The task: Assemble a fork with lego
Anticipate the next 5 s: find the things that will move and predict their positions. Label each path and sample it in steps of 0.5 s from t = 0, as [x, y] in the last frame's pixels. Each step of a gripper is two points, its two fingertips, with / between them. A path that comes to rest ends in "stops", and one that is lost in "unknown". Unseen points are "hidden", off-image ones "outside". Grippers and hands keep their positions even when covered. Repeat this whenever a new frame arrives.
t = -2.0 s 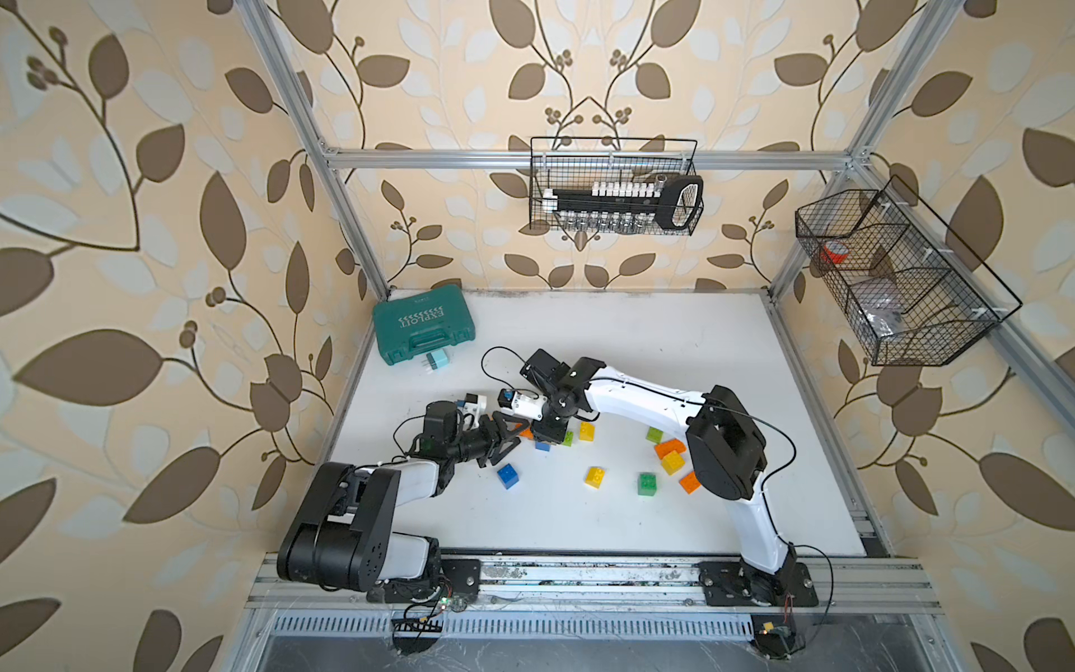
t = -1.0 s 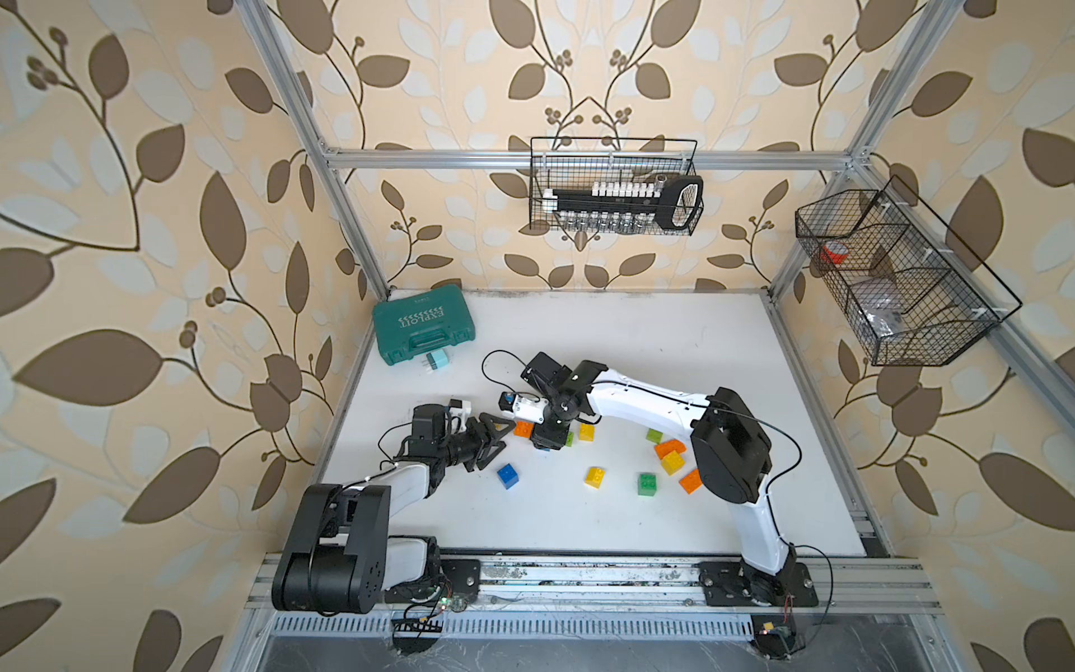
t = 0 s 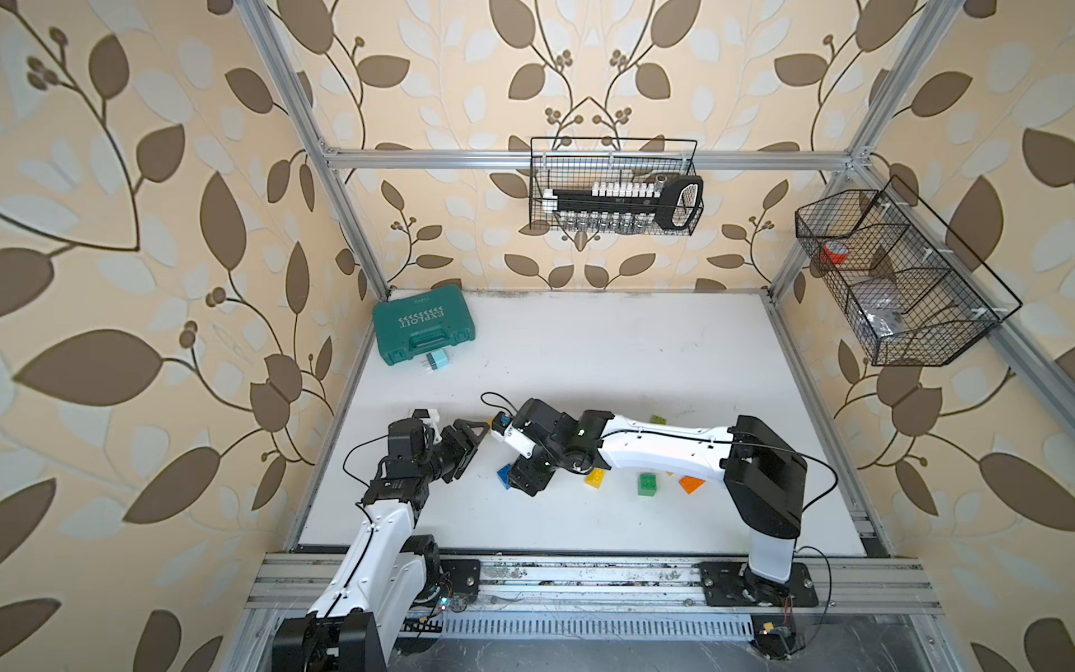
blue lego brick: [507, 475] hidden hidden hidden [542, 435] stops
robot's left gripper: [475, 448]/[487, 426] [473, 451]/[486, 429] [472, 454]/[485, 432] [474, 454]/[487, 431] [505, 444]/[515, 425] [518, 433]/[527, 420] stops
robot's right gripper: [511, 483]/[529, 456] [503, 484]/[523, 461] [501, 478]/[516, 461] [510, 473]/[518, 461] [546, 437]/[550, 425] stops

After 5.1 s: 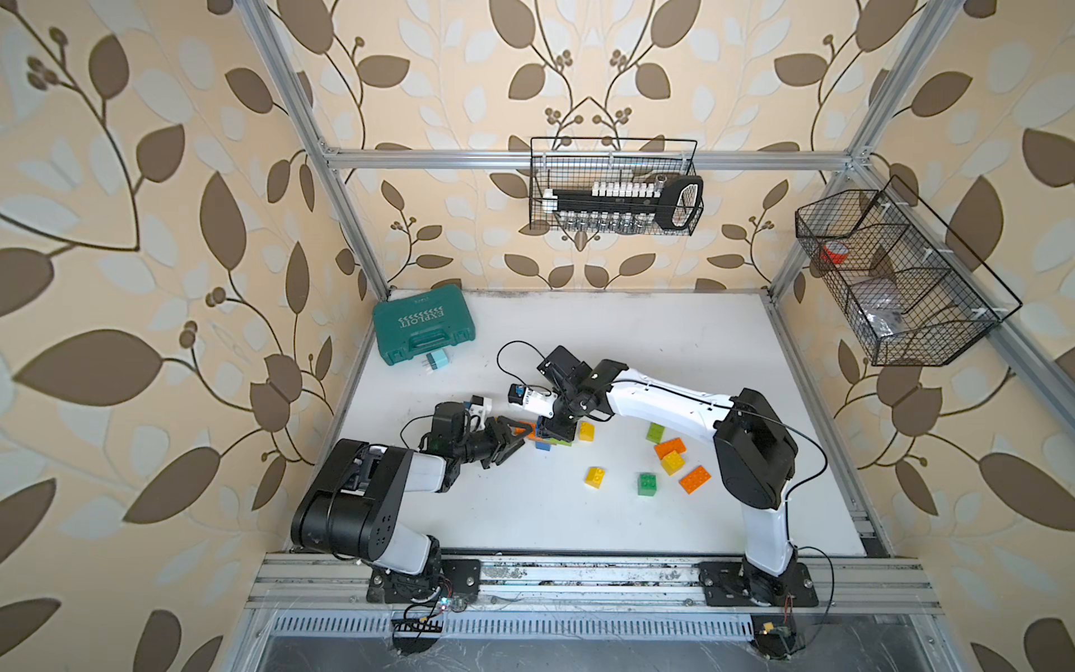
robot's left gripper: [523, 441]/[531, 429] [526, 442]/[533, 431] [524, 444]/[532, 432] [501, 436]/[511, 423] [493, 437]/[503, 423] [493, 438]/[503, 423] [493, 438]/[504, 422] [493, 439]/[504, 422] [495, 441]/[507, 423] [500, 445]/[512, 428] [507, 442]/[518, 428]
robot's right gripper: [541, 435]/[544, 423] [542, 436]/[545, 424] [542, 434]/[544, 423] [540, 434]/[542, 422] [539, 435]/[540, 422] [536, 435]/[538, 422] [535, 438]/[537, 422] [533, 442]/[536, 418] [557, 428]/[563, 402] [585, 433]/[591, 409] [586, 442]/[591, 421]

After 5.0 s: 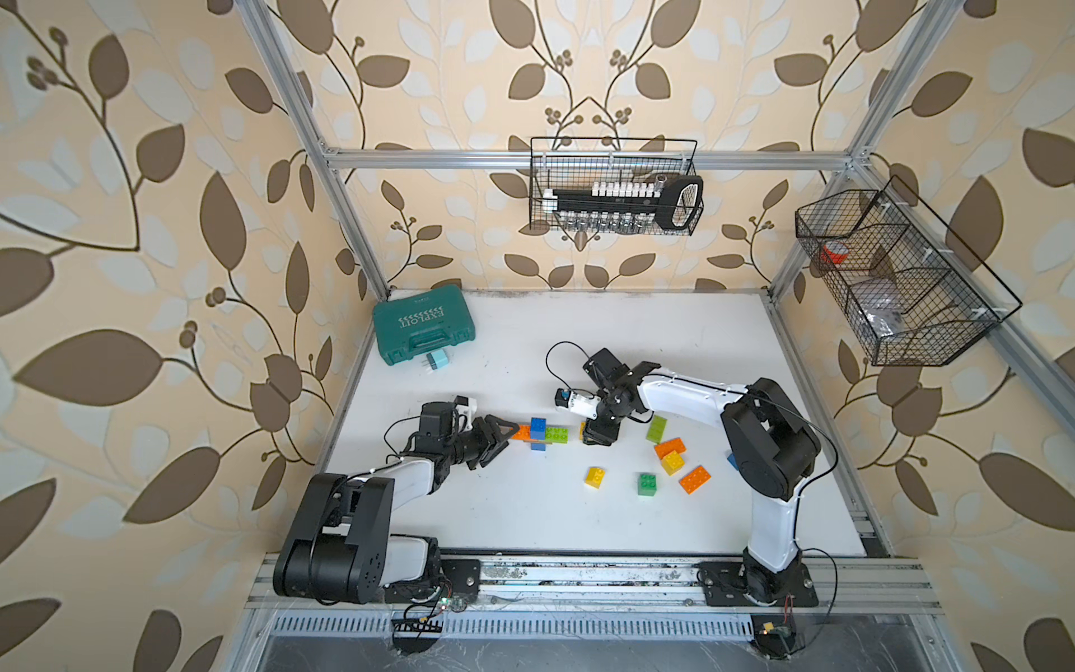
yellow lego brick: [586, 432] [586, 432] [588, 430] [585, 420] [578, 426] [568, 428] stops
robot's right gripper: [586, 442]/[591, 421] [582, 435]/[586, 422] [583, 435]/[586, 425] [576, 422]/[578, 410] [570, 431]/[571, 419] [561, 439]/[561, 427] stops

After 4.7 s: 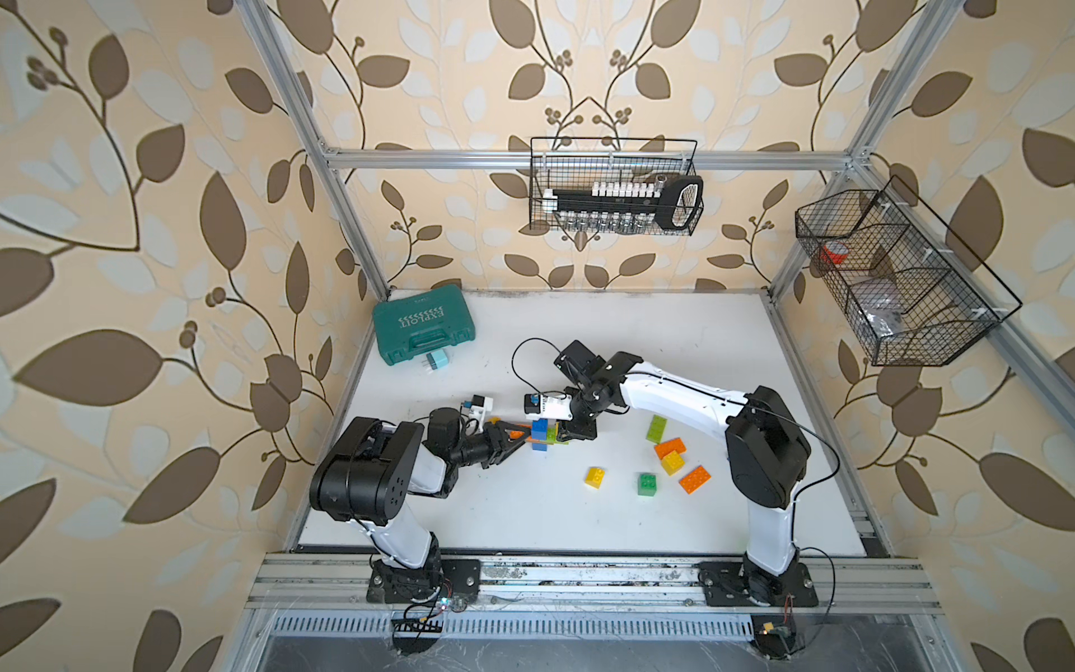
robot's left gripper: [524, 442]/[530, 434] [525, 441]/[530, 434] [525, 441]/[530, 434] [525, 441]/[530, 433] [525, 441]/[530, 433] [523, 442]/[530, 432] [520, 446]/[528, 433] [513, 445]/[527, 426] [487, 429]/[505, 409] [470, 379]/[499, 382] [479, 400]/[492, 417]
robot's right gripper: [559, 439]/[559, 427] [560, 436]/[560, 424] [559, 436]/[560, 423] [559, 436]/[559, 423] [559, 436]/[559, 423] [559, 435]/[559, 423] [558, 440]/[559, 420] [555, 443]/[557, 418] [555, 437]/[557, 410] [581, 431]/[589, 404] [588, 441]/[600, 415]

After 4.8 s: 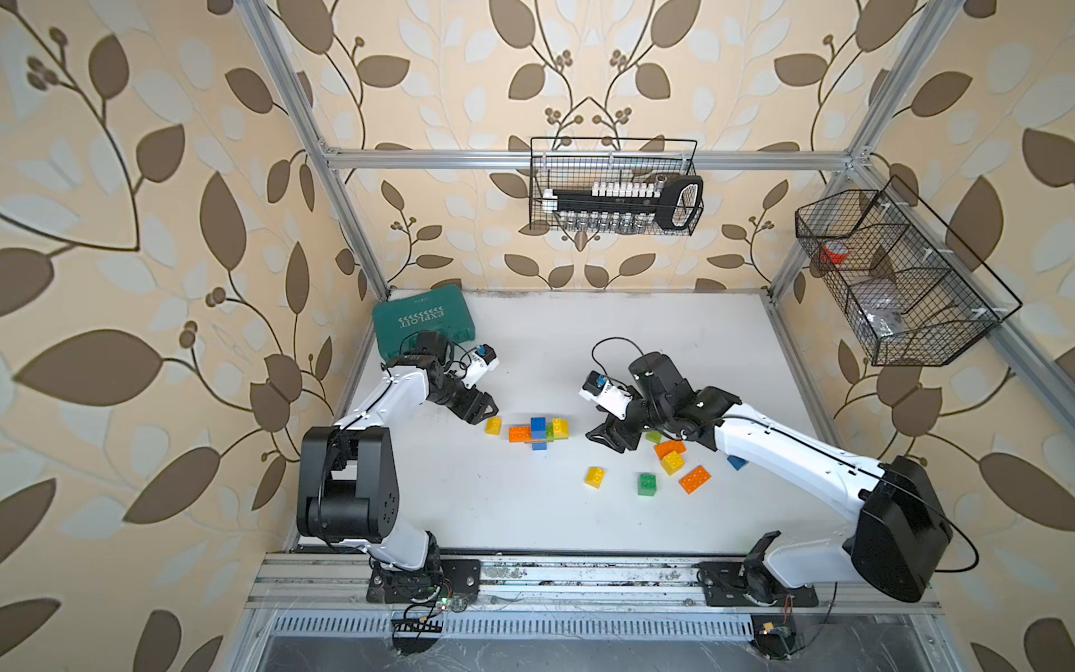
robot's left gripper: [477, 397]/[496, 412] [484, 411]/[491, 431] [494, 423]/[495, 441] [498, 423]/[498, 435] [498, 420]/[500, 437] [500, 423]/[501, 435] [498, 424]/[500, 435] [500, 415]/[501, 429] [507, 426]/[508, 440] stops
robot's right gripper: [588, 436]/[599, 410] [584, 442]/[596, 417] [581, 446]/[592, 421] [580, 451]/[590, 427] [579, 452]/[590, 430] [579, 455]/[589, 433] [581, 439]/[595, 422] [565, 423]/[583, 424] [550, 427]/[565, 434] stops

